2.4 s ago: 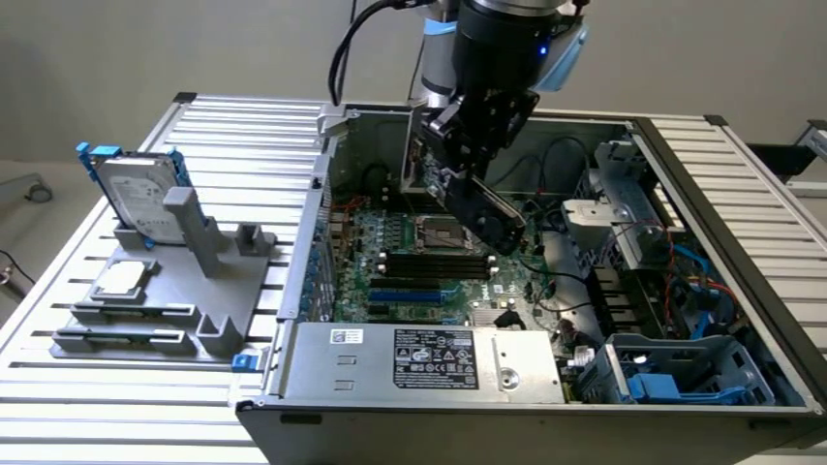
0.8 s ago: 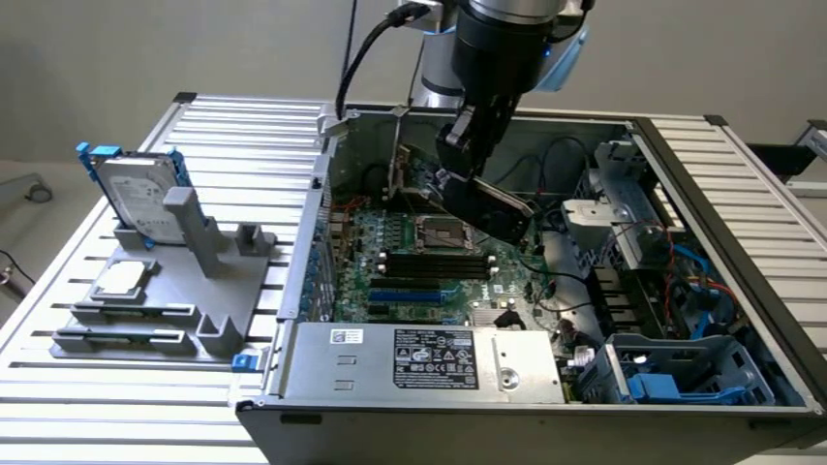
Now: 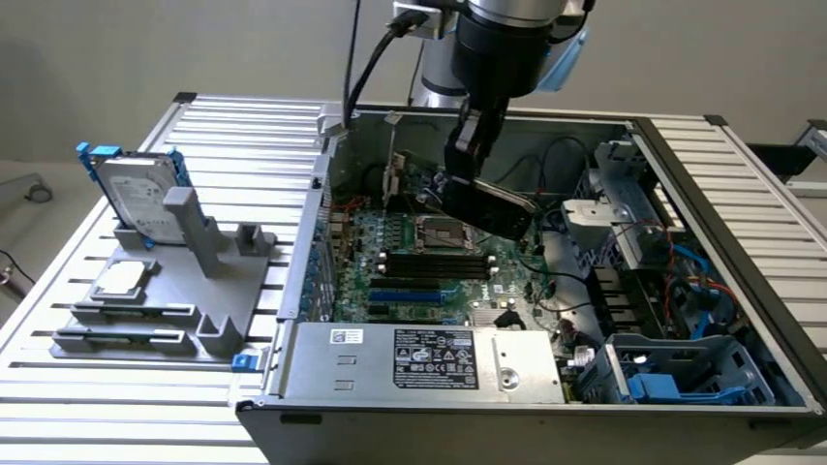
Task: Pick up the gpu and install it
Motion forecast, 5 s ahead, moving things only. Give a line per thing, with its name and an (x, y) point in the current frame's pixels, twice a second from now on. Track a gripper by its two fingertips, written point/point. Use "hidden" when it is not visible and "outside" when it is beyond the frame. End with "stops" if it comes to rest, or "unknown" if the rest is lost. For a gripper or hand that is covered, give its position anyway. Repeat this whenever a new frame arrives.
graphics card with black cooler: (461, 198) (461, 199) (461, 200) (460, 201) (460, 203) (459, 206) (457, 209) (450, 215) (443, 221) (439, 226) (437, 230)
gripper: (463, 184)/(459, 193) (463, 185)/(459, 194) (462, 186)/(460, 196) (461, 188)/(460, 198) (460, 190)/(461, 200) (461, 193)/(463, 204) (457, 196)/(459, 206) (445, 202)/(447, 212) (441, 210)/(443, 221) (439, 214)/(441, 225) (437, 219)/(439, 230)

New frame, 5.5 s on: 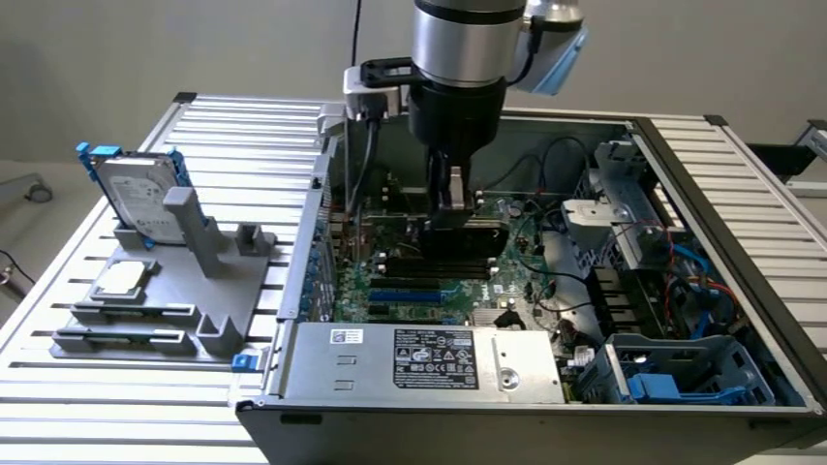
graphics card with black cooler: (435, 235) (423, 242) (415, 248) (413, 251) (411, 254) (409, 258) (408, 262) (407, 267) stops
gripper: (435, 225)/(437, 237) (426, 232)/(428, 243) (412, 238)/(413, 249) (411, 241)/(412, 253) (411, 245)/(412, 256) (411, 247)/(412, 258) (411, 252)/(411, 263) (410, 257)/(411, 269) stops

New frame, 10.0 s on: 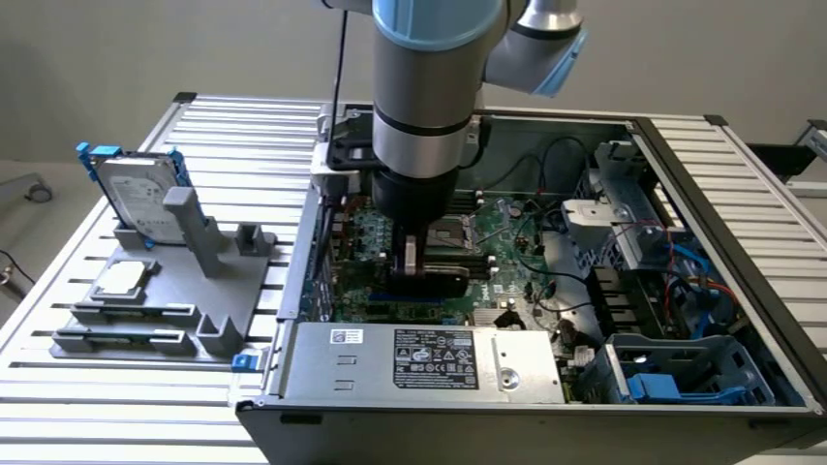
gripper: (402, 269)/(402, 280) (401, 268)/(401, 280) (402, 268)/(402, 280) (402, 269)/(403, 280) (401, 268)/(402, 280) (400, 261)/(401, 283) (401, 254)/(402, 276) (406, 245)/(407, 267) (409, 246)/(409, 256) stops

